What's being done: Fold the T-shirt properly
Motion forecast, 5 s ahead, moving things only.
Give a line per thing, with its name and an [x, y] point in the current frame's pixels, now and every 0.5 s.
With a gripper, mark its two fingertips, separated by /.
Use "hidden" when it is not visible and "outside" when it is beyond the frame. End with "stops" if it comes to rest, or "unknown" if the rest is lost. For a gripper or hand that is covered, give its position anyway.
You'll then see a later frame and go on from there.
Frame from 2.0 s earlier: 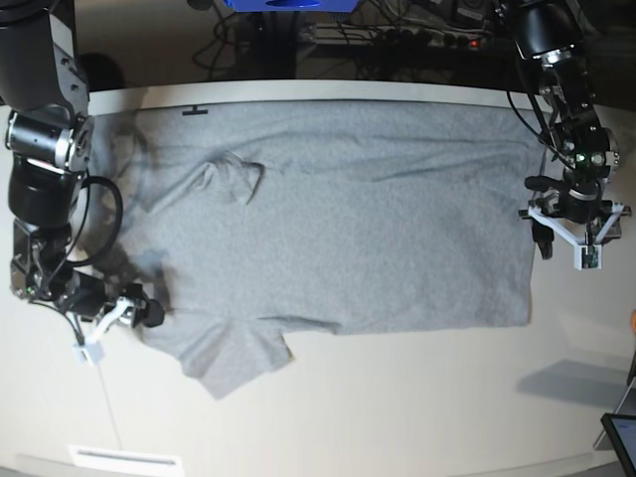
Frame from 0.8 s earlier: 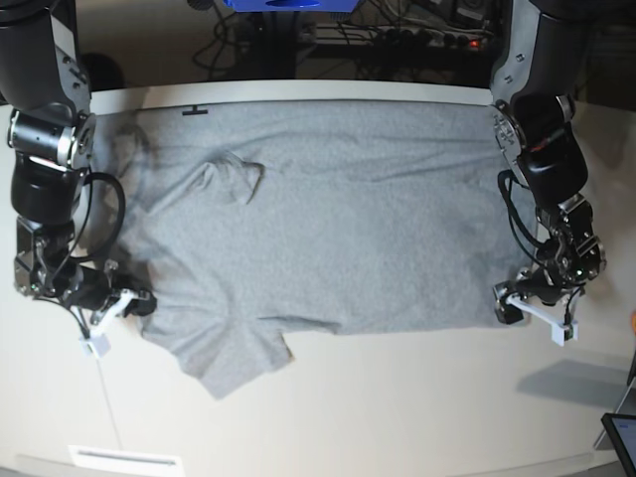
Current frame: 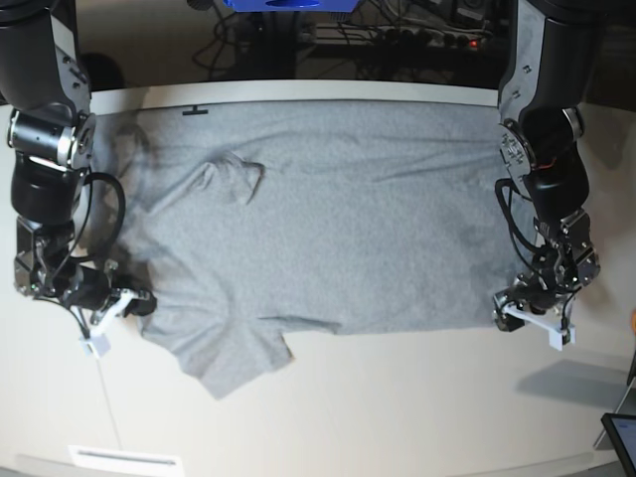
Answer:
grey T-shirt: [314, 224] [314, 224] [314, 224] [313, 222] [313, 221] [313, 221] [312, 218] [312, 215] [311, 208] [309, 202] [308, 196]
robot's left gripper: [522, 305]/[491, 318] [512, 306]/[500, 312] [508, 302]/[507, 302] [515, 290]/[514, 290] [515, 288]/[513, 288] [524, 306]/[523, 306] [523, 289]/[522, 289] [527, 292]/[525, 292] [540, 279]/[538, 279] [541, 263]/[540, 263] [538, 247]/[537, 247]
robot's right gripper: [150, 306]/[149, 306] [150, 306]/[149, 306] [150, 306]/[149, 306] [147, 314]/[146, 314] [137, 317]/[136, 317] [135, 317]/[134, 317] [136, 308]/[135, 308] [129, 311]/[128, 311] [128, 302]/[127, 302] [120, 285]/[118, 285] [120, 269]/[119, 269]

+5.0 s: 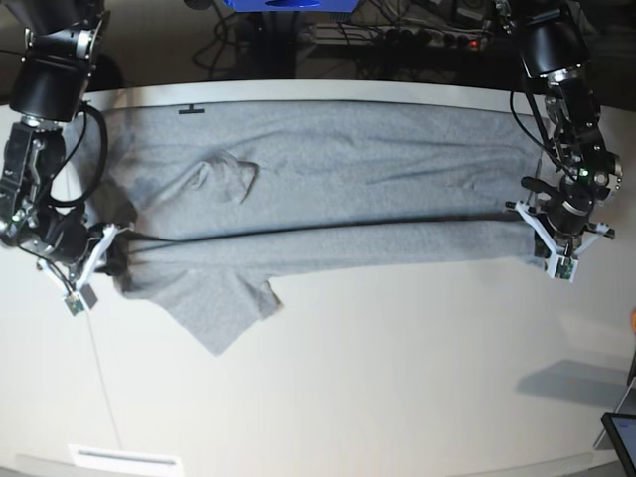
robot's left gripper: [538, 247]/[537, 247] [534, 230]/[532, 230] [530, 218]/[529, 217] [541, 216]/[523, 211] [590, 218]/[572, 215] [609, 231]/[591, 228] [609, 229]/[591, 227] [606, 224]/[589, 221] stops
robot's right gripper: [120, 269]/[119, 269] [122, 251]/[121, 251] [123, 245]/[122, 246] [115, 239]/[84, 244] [85, 265]/[51, 270] [192, 333]/[160, 350] [225, 330]/[186, 342] [235, 327]/[197, 340] [238, 325]/[199, 335] [241, 319]/[207, 328] [222, 316]/[221, 316]

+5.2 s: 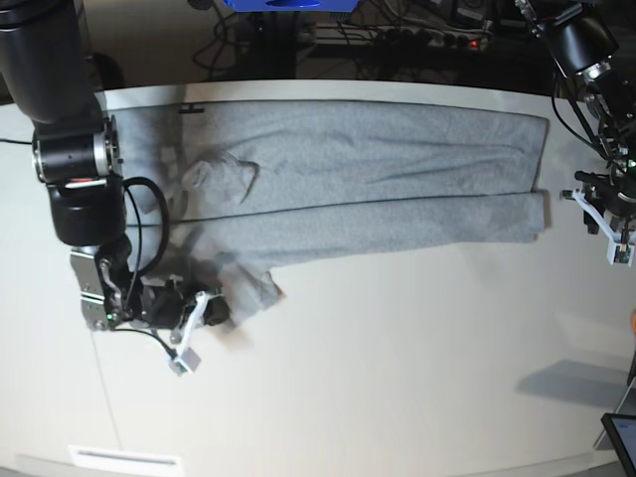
grey T-shirt: [303, 188] [303, 187] [303, 185] [305, 181] [306, 179] [307, 177] [308, 177] [308, 175] [306, 174] [301, 173] [301, 173]
robot's left gripper: [605, 225]/[588, 223] [605, 227]/[588, 224] [601, 218]/[584, 216] [601, 222]/[584, 219] [601, 221]/[583, 219] [601, 221]/[584, 219] [603, 220]/[586, 218] [606, 216]/[589, 214] [606, 216]/[589, 214] [591, 227]/[574, 223] [585, 226]/[568, 223]
robot's right gripper: [222, 313]/[221, 314] [212, 306]/[211, 307] [190, 307]/[189, 308] [158, 277]/[157, 278] [156, 241]/[154, 242] [162, 212]/[160, 213] [162, 207]/[160, 208] [150, 190]/[148, 190] [133, 176]/[132, 177] [143, 158]/[142, 158] [154, 145]/[152, 145]

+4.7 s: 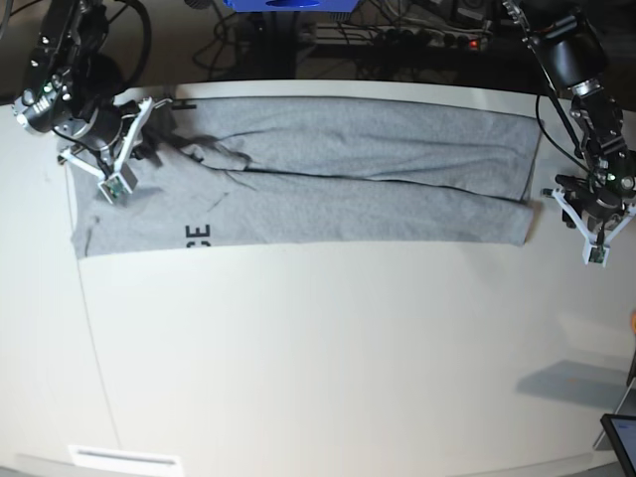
robot's left gripper: [584, 221]/[567, 217] [587, 235]/[570, 233] [586, 233]/[569, 230] [570, 251]/[553, 249] [558, 266]/[536, 268] [561, 260]/[561, 260] [548, 273]/[548, 273] [546, 273]/[546, 273] [533, 254]/[533, 254] [500, 262]/[500, 262] [502, 256]/[502, 255]
robot's right gripper: [146, 151]/[145, 152] [158, 139]/[156, 139] [147, 134]/[132, 139] [106, 151]/[64, 157] [93, 163]/[51, 169] [92, 163]/[50, 169] [97, 161]/[55, 166] stops

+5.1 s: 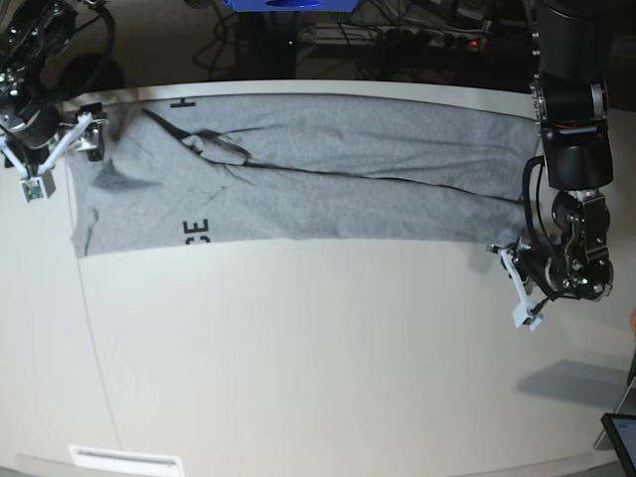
robot's left gripper: [502, 253]/[502, 253] [515, 249]/[515, 249] [554, 244]/[536, 244] [542, 245]/[526, 250] [537, 260]/[523, 266] [514, 265]/[501, 273] [509, 256]/[497, 264] [500, 248]/[497, 250] [506, 247]/[506, 248] [525, 246]/[515, 252] [523, 242]/[513, 249]

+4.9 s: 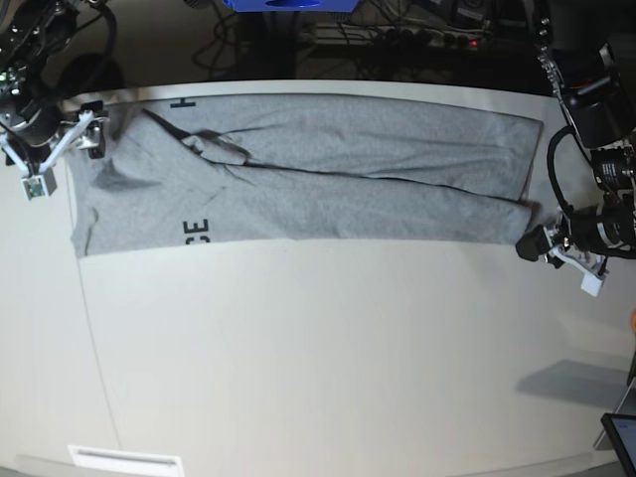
robot's left gripper: [526, 243]/[516, 249] [514, 237]/[504, 243] [501, 239]/[501, 239] [508, 235]/[508, 235] [504, 200]/[503, 200] [517, 168]/[516, 168] [524, 183]/[513, 176] [488, 197]/[476, 192] [479, 175]/[466, 169] [472, 171]/[468, 169] [464, 168]/[464, 168]
robot's right gripper: [97, 154]/[55, 159] [97, 153]/[55, 159] [97, 147]/[55, 153] [98, 146]/[56, 151] [98, 145]/[57, 151] [98, 147]/[57, 152] [97, 157]/[55, 162] [135, 182]/[92, 197] [131, 173]/[88, 191] [143, 181]/[138, 183] [140, 178]/[139, 179]

